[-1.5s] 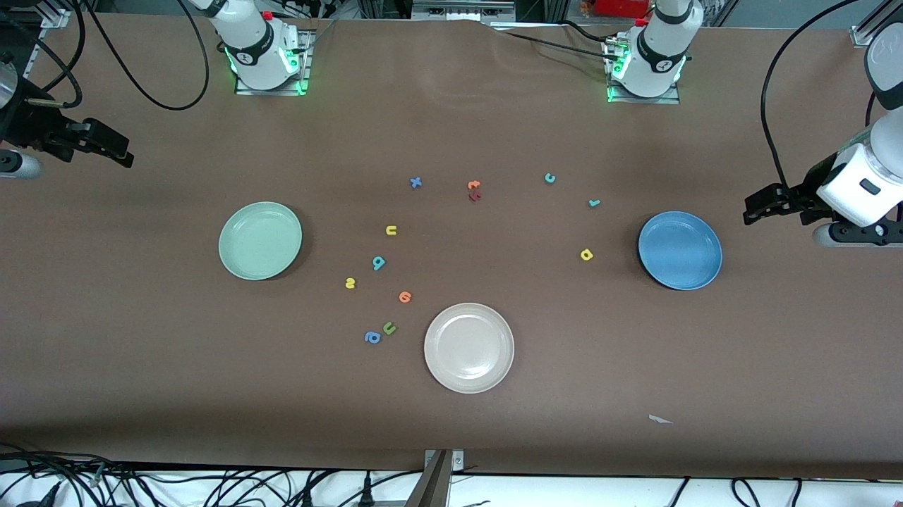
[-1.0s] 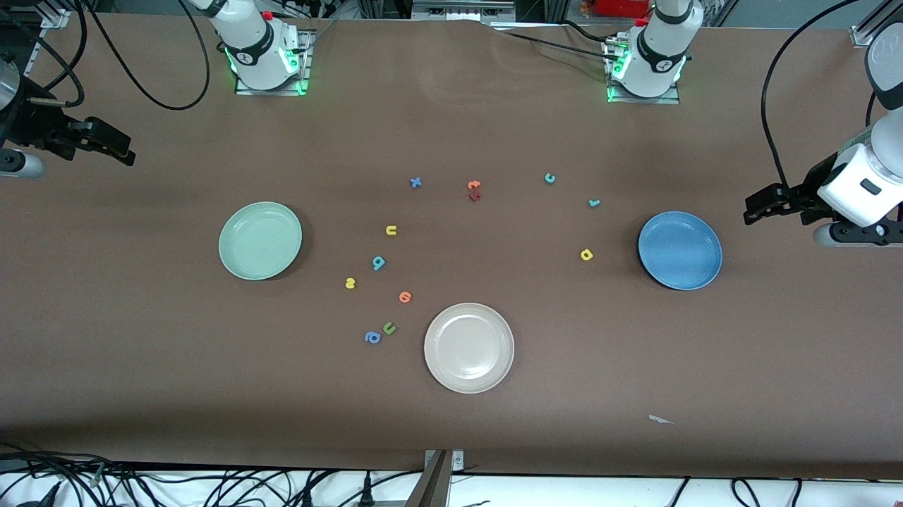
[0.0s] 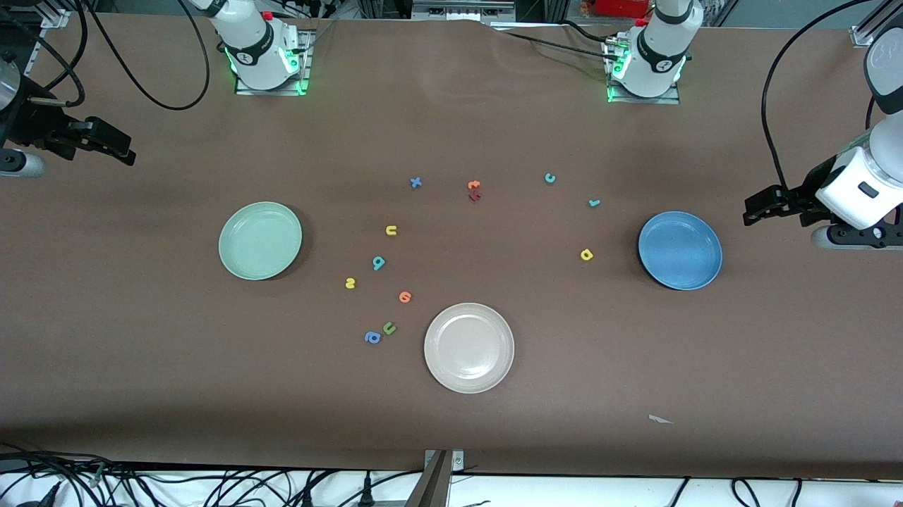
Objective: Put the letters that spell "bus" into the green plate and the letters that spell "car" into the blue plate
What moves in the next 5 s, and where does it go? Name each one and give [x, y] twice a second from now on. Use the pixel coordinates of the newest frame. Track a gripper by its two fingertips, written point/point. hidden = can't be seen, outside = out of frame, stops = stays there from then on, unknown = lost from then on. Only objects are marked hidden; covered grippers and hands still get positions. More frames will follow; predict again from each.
robot's left gripper: [747, 220]/[799, 221] [745, 221]/[798, 222] [728, 224]/[777, 225] [677, 243]/[721, 237] [617, 263]/[654, 248] [588, 276]/[617, 254] [576, 274]/[601, 252] [575, 269]/[598, 250] [575, 267]/[596, 249] stops
robot's right gripper: [76, 155]/[130, 160] [81, 153]/[136, 157] [85, 152]/[139, 156] [127, 163]/[180, 164] [225, 208]/[272, 212] [298, 256]/[337, 262] [326, 278]/[348, 283] [335, 281]/[357, 285] [339, 282]/[357, 285] [344, 284]/[353, 286] [309, 276]/[319, 276]

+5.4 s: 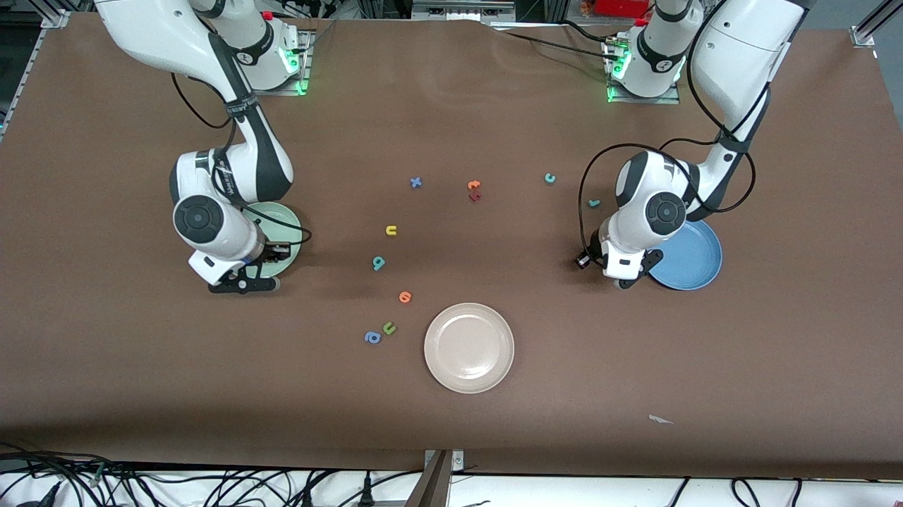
robot's left gripper: [578, 259]/[586, 253] [585, 263]/[593, 257] [645, 239]/[655, 236] [666, 225]/[676, 223] [655, 232]/[685, 226] [623, 222]/[658, 215] [592, 211]/[625, 205] [586, 201]/[615, 196] [581, 198]/[605, 194] [582, 199]/[599, 196] [580, 202]/[597, 199]
robot's right gripper: [264, 259]/[273, 258] [256, 249]/[274, 248] [281, 245]/[321, 252] [333, 251]/[365, 270] [362, 260]/[382, 273] [370, 254]/[388, 269] [374, 259]/[383, 266] [347, 256]/[356, 262] [264, 237]/[275, 240] [255, 226]/[268, 229] [247, 225]/[283, 234]

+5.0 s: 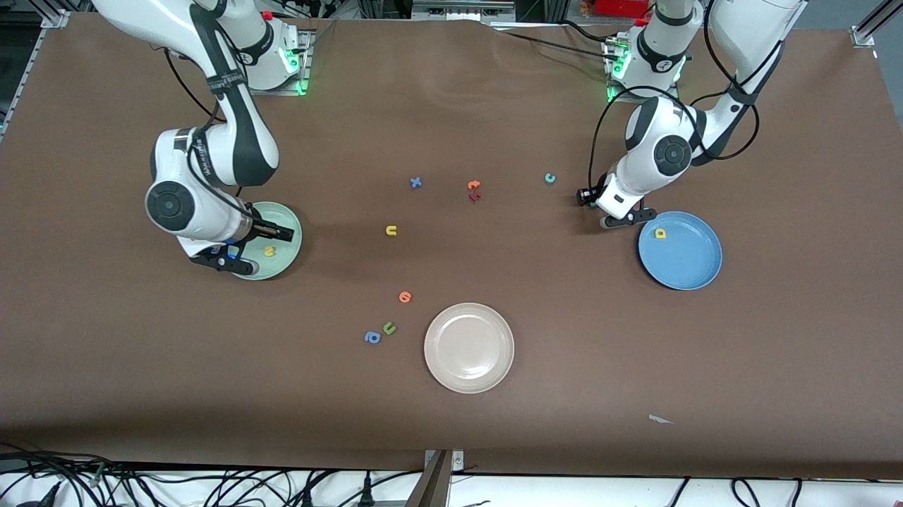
yellow letter u: [391, 230] [391, 230] hidden hidden hidden hidden hidden hidden hidden hidden [248, 242]
robot's left gripper: [580, 202]/[597, 199] [581, 203]/[597, 200] [582, 205]/[599, 202] [583, 206]/[600, 204] [584, 207]/[601, 204] [585, 207]/[601, 204] [584, 207]/[600, 204] [583, 207]/[599, 203] [586, 206]/[596, 203] [592, 210]/[602, 207] [651, 220]/[662, 219]
robot's right gripper: [247, 225]/[284, 234] [318, 228]/[351, 242] [371, 231]/[391, 241] [381, 229]/[400, 238] [384, 230]/[400, 238] [387, 231]/[397, 236] [354, 232]/[365, 236] [248, 236]/[261, 237] [234, 242]/[246, 242] [235, 240]/[271, 241] [215, 224]/[259, 223]

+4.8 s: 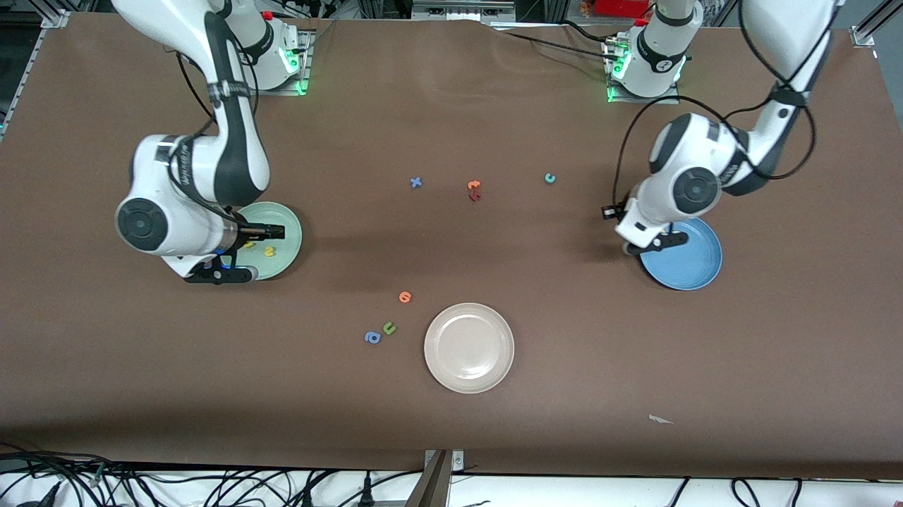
robot's left gripper: [616, 213]/[627, 211] [697, 227]/[708, 227] [678, 233]/[708, 233] [600, 217]/[636, 210] [540, 193]/[572, 186] [531, 177]/[560, 172] [537, 180]/[565, 175] stops
robot's right gripper: [235, 232]/[276, 232] [186, 216]/[236, 214] [142, 206]/[203, 204] [129, 200]/[189, 199] [123, 186]/[180, 184] [119, 165]/[174, 164] [90, 180]/[146, 182] [75, 172]/[129, 178] [84, 174]/[138, 178] stops

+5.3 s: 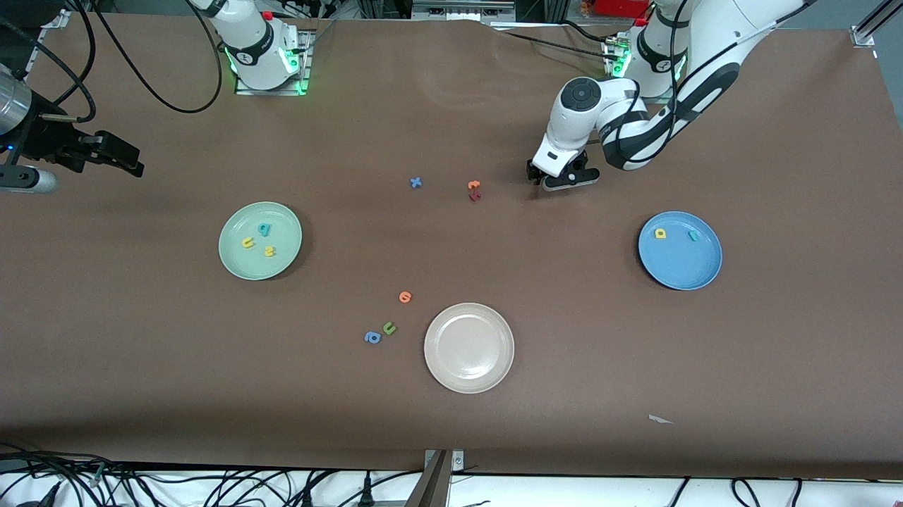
robot's left gripper: [537, 181]/[563, 176] [538, 181]/[563, 176] [540, 181]/[560, 177] [542, 180]/[557, 177] [545, 180]/[554, 178] [550, 189]/[559, 187] [592, 222]/[603, 220] [656, 233]/[668, 232] [690, 243]/[702, 242] [673, 252]/[695, 250] [698, 254]/[740, 250]

